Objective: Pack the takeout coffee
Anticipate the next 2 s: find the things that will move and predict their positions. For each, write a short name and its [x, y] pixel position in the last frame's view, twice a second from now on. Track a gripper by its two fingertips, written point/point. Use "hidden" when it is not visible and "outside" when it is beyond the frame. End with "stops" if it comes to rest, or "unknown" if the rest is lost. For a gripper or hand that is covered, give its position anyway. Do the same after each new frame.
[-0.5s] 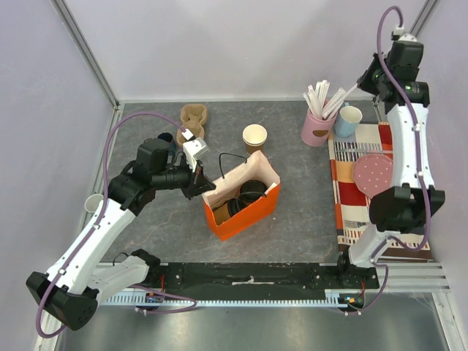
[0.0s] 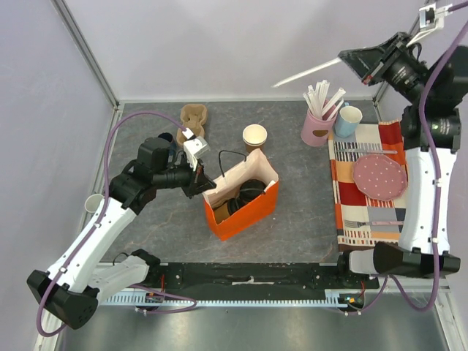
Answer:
white wrapped straw: [309, 72] [275, 150] [248, 179] [247, 186] [246, 186]
robot's left gripper: [216, 185]/[216, 185] [217, 183]/[217, 183] [218, 183]/[218, 183] [214, 174]/[219, 180] [181, 138]/[204, 155]
robot's right gripper: [344, 52]/[344, 52] [292, 122]/[292, 122] [260, 149]/[263, 148] [268, 114]/[287, 107] [321, 107]/[348, 112]

